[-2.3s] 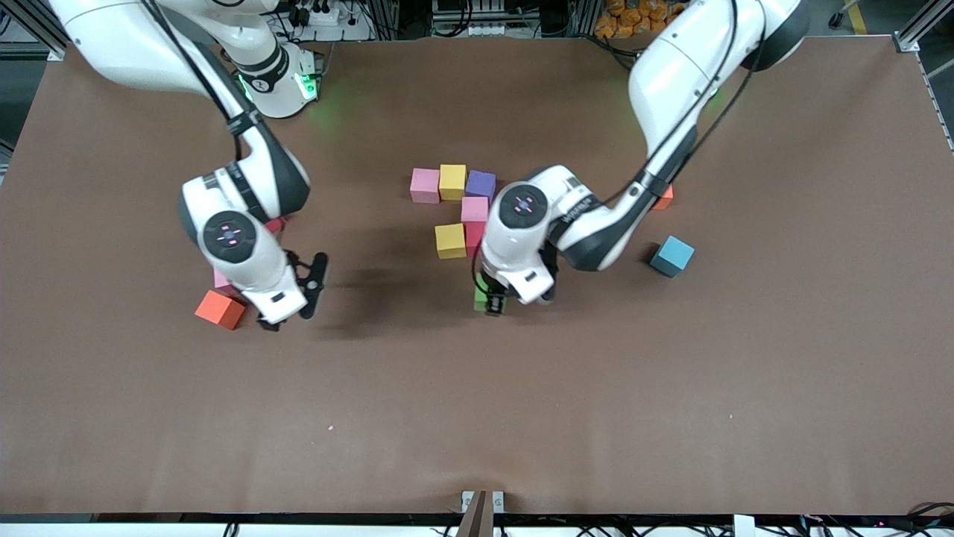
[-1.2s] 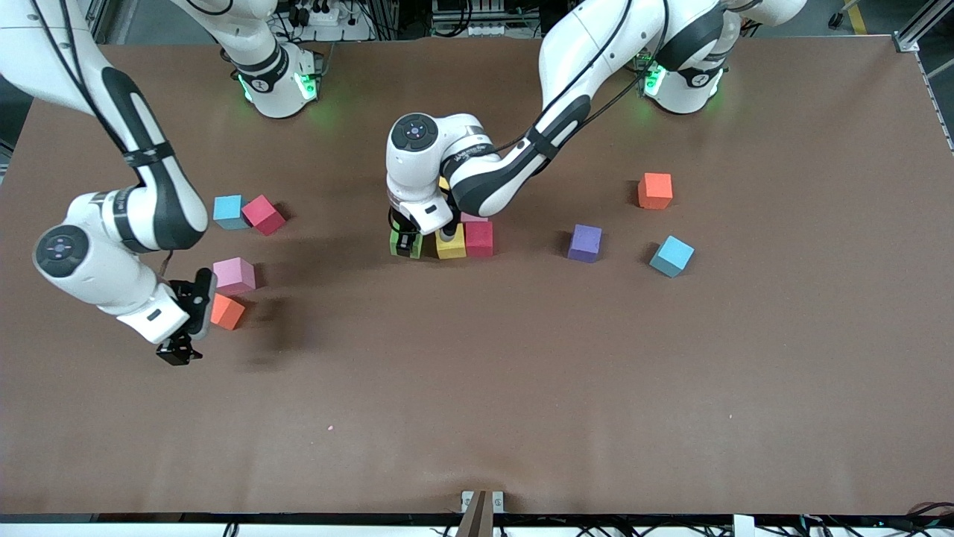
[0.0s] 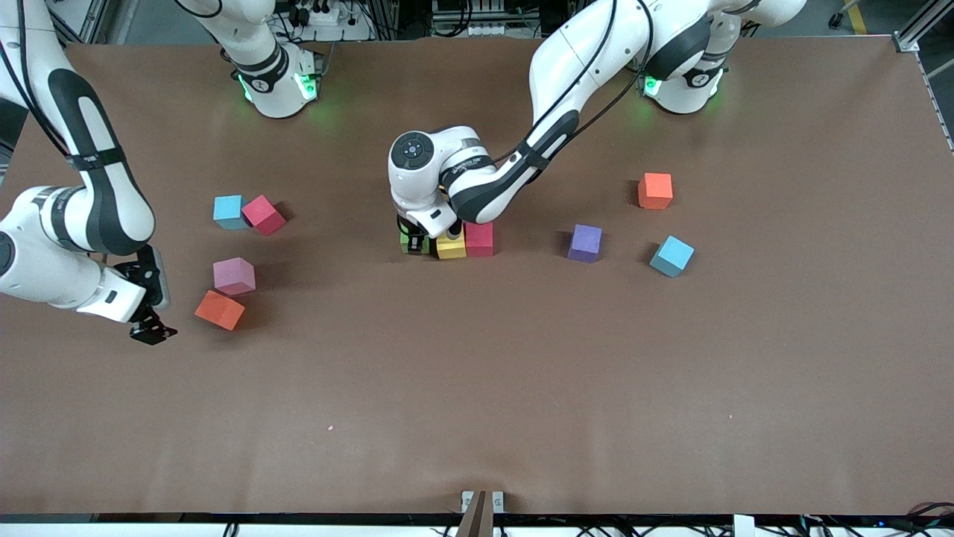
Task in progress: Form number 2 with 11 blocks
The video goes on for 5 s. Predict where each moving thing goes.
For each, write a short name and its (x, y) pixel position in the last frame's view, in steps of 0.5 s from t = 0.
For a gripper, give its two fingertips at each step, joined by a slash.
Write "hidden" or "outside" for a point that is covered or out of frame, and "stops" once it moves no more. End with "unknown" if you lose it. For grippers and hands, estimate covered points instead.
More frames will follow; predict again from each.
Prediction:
orange block: (221, 310) (221, 310) (221, 310) (221, 310) (222, 311) (223, 312) (264, 310) (320, 308) (376, 303) (413, 282) (421, 274)
robot's left gripper: (416, 249)/(418, 228) (421, 254)/(423, 233) (423, 254)/(424, 233) (425, 256)/(428, 222) (426, 248)/(429, 211) (509, 295)/(508, 254) (595, 298)/(596, 257) (605, 280)/(612, 241) (587, 269)/(596, 233) (614, 284)/(625, 247) (660, 303)/(682, 269)
robot's right gripper: (173, 332)/(164, 294) (169, 357)/(188, 316) (151, 355)/(193, 332) (178, 318)/(211, 329) (202, 297)/(230, 317) (206, 300)/(235, 318) (222, 310)/(243, 319) (280, 318)/(305, 318) (364, 300)/(390, 295) (402, 280)/(426, 274) (404, 279)/(428, 274)

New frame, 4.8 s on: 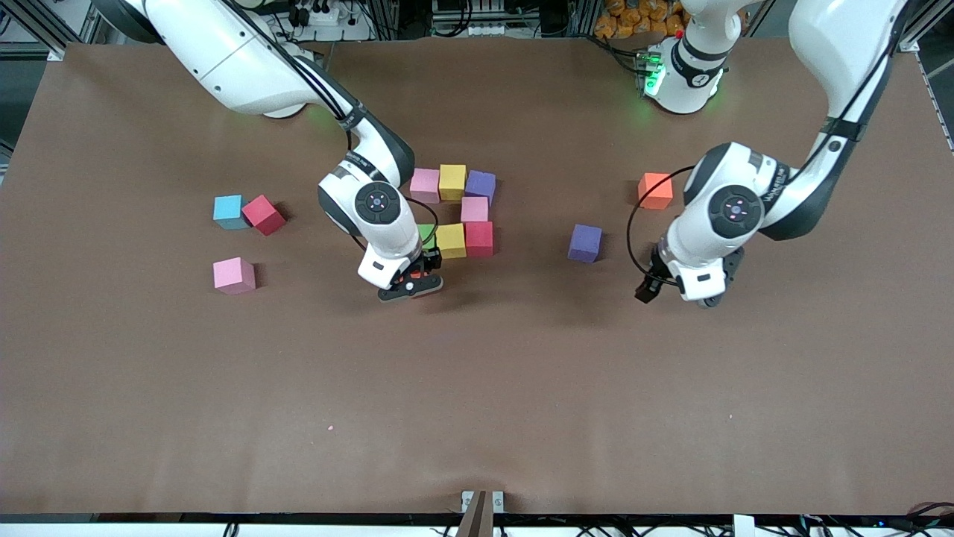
robot's left gripper: (643, 293)/(662, 258) (681, 311)/(706, 278) (669, 305)/(702, 280) (662, 298)/(700, 280) stops
robot's right gripper: (403, 280)/(426, 274) (407, 276)/(431, 271) (411, 268)/(435, 265) (411, 268)/(434, 265) (399, 268)/(438, 265) (318, 274)/(363, 272) (241, 285)/(285, 284) (230, 288)/(271, 283) (203, 284)/(241, 273) (211, 281)/(248, 270) (219, 280)/(245, 272)

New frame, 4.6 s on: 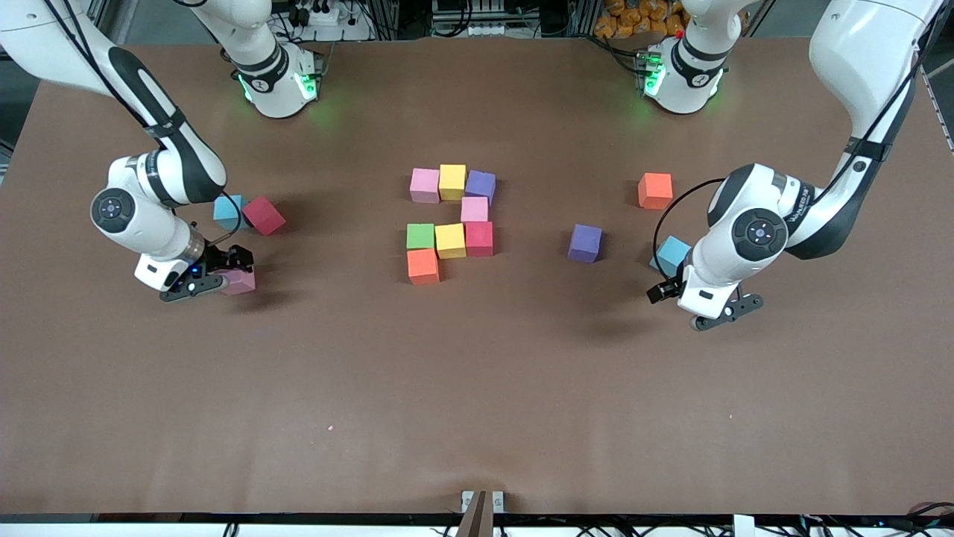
pink block: (236, 276) (241, 284) (274, 296) (339, 308) (402, 311) (423, 314) (429, 309) (429, 304) (429, 299) stops
robot's left gripper: (659, 298)/(697, 282) (658, 298)/(696, 282) (659, 299)/(697, 283) (660, 301)/(698, 285) (660, 301)/(698, 285) (660, 301)/(698, 285) (612, 275)/(653, 267) (590, 249)/(631, 255) (568, 239)/(607, 249) stops
robot's right gripper: (211, 280)/(248, 269) (222, 281)/(245, 273) (247, 307)/(271, 299) (332, 304)/(357, 296) (392, 319)/(417, 313) (409, 321)/(432, 315) (416, 312)/(439, 308) (417, 306)/(439, 303) (415, 299)/(438, 295) (414, 294)/(437, 291) (406, 291)/(444, 288)

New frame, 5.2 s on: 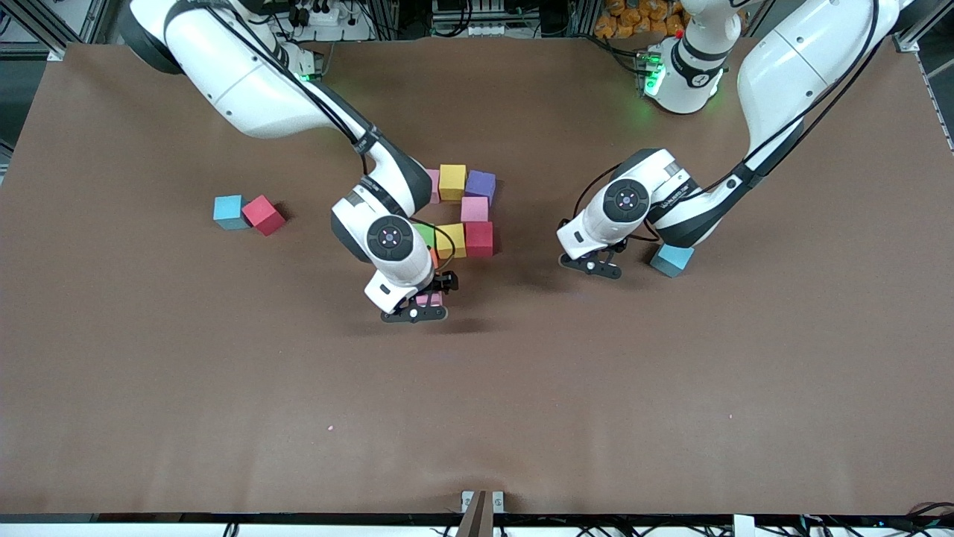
purple block: hidden hidden (571, 294) (529, 285) (494, 287) (477, 295) (464, 291) (456, 291) (453, 292) stops
robot's left gripper: (568, 239)/(603, 247) (569, 258)/(593, 256) (557, 292)/(578, 281) (524, 295)/(539, 276) (488, 299)/(493, 276) (476, 308)/(475, 286) (463, 303)/(463, 282) (455, 303)/(456, 282) (451, 304)/(452, 283) stops
robot's right gripper: (405, 293)/(445, 290) (351, 301)/(399, 301) (182, 263)/(240, 268) (78, 235)/(138, 241) (66, 220)/(122, 226) (69, 227)/(124, 232) (70, 228)/(126, 233) (80, 231)/(135, 235) stops

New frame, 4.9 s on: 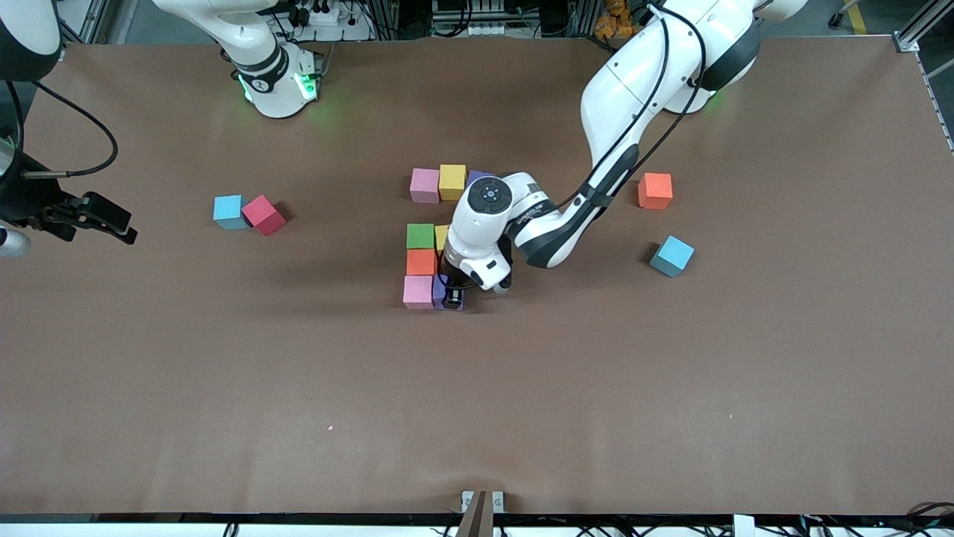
robot's left gripper: (446, 304)/(447, 284) (448, 309)/(449, 281) (443, 317)/(444, 281) (449, 307)/(452, 270) (502, 300)/(507, 263) (589, 303)/(596, 265) (641, 284)/(657, 251) (671, 276)/(691, 244) (674, 279)/(692, 248) (667, 277)/(685, 247) (662, 277)/(672, 257)

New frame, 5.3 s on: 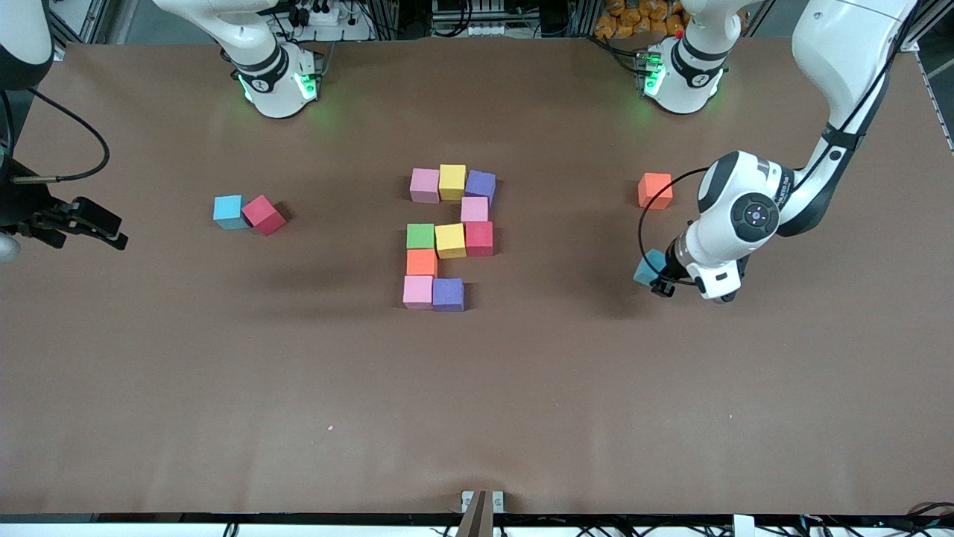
light blue block: (653, 270) (599, 290) (549, 302) (518, 309) (496, 302) (485, 297) stops
robot's left gripper: (655, 286)/(663, 266) (603, 306)/(608, 283) (554, 318)/(555, 295) (524, 322)/(521, 299) (499, 315)/(496, 293) (491, 310)/(489, 289) (487, 307)/(486, 286) (486, 308)/(484, 286) (485, 307)/(483, 286) (484, 308)/(482, 286) (482, 315)/(481, 280)

